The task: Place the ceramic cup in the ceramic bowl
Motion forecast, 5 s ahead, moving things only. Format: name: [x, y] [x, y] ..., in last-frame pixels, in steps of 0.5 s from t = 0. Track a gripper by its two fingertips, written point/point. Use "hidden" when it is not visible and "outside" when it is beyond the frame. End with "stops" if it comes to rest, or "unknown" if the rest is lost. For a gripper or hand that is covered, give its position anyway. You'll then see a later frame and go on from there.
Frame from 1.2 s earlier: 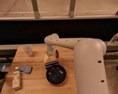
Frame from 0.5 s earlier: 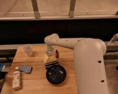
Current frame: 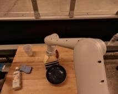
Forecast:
robot's right gripper: [45, 64]/[53, 57] [45, 64]/[53, 57] [43, 60]/[51, 53] [34, 54]/[40, 45] [30, 49]/[35, 39] [31, 49]/[36, 40] [30, 48]/[35, 39] [29, 48]/[34, 39] [27, 50]/[32, 41] [29, 49]/[31, 45] [30, 47]/[30, 46]

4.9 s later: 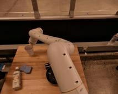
white cup: [29, 50] [32, 48] [34, 46] [40, 47] [44, 51] [45, 54] [45, 57] [45, 60] [51, 67] [54, 72] [54, 70]
robot's right gripper: [30, 47]/[30, 46] [30, 46]/[31, 46] [35, 44]/[36, 43] [41, 43]/[41, 43] [46, 46]/[46, 46] [46, 54]/[47, 54] [46, 54]/[46, 54] [47, 56]/[47, 55] [55, 65]/[56, 65] [57, 69]/[58, 69] [56, 68]/[59, 67]

